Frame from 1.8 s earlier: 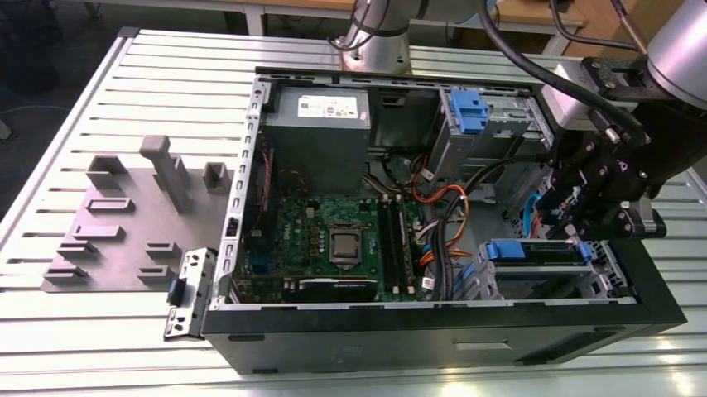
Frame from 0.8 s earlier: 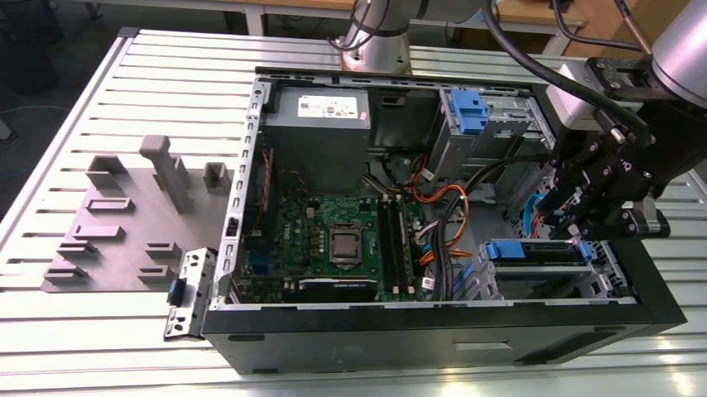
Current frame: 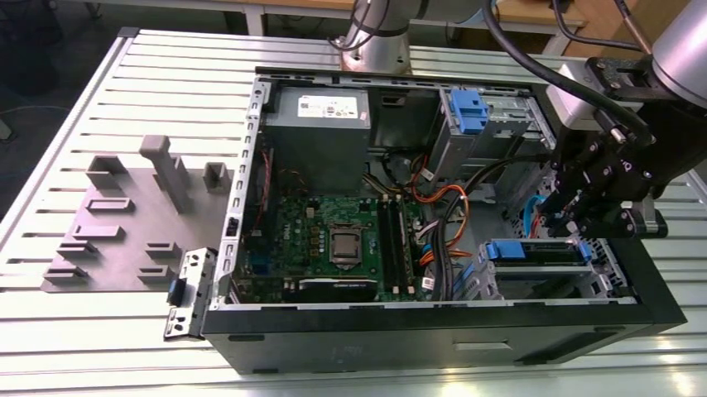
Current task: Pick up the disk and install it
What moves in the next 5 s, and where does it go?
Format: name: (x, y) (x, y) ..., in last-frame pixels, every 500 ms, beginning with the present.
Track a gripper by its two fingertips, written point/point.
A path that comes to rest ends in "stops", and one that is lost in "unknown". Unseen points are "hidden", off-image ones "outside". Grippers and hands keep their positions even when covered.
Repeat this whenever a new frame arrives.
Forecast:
gripper: (551, 209)/(562, 235) (553, 216)/(559, 229) (555, 220)/(557, 225) (555, 220)/(557, 225) (556, 221)/(558, 226) (557, 224)/(559, 229) (558, 226)/(560, 232) (555, 229)/(557, 234) (553, 229)/(555, 235) stops

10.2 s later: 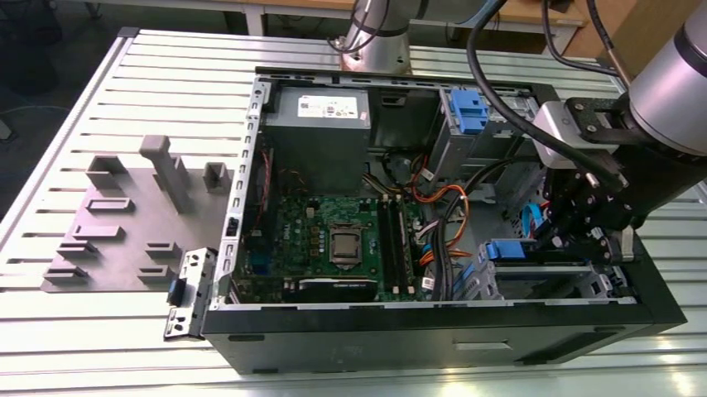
gripper: (546, 240)/(548, 245) (546, 240)/(548, 245) (544, 236)/(549, 249) (543, 232)/(551, 254) (545, 229)/(554, 251) (549, 225)/(557, 247) (551, 225)/(560, 247) (558, 225)/(567, 247) (562, 225)/(571, 247) stops

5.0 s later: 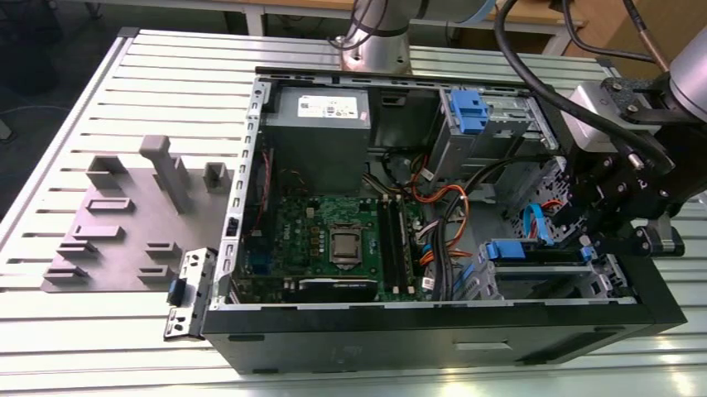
gripper: (564, 223)/(574, 245) (565, 222)/(574, 244) (566, 221)/(576, 243) (567, 220)/(576, 243) (566, 218)/(575, 240) (560, 208)/(569, 229) (557, 202)/(566, 223) (558, 199)/(567, 220) (562, 198)/(571, 218) (569, 198)/(578, 218) (573, 198)/(582, 218)

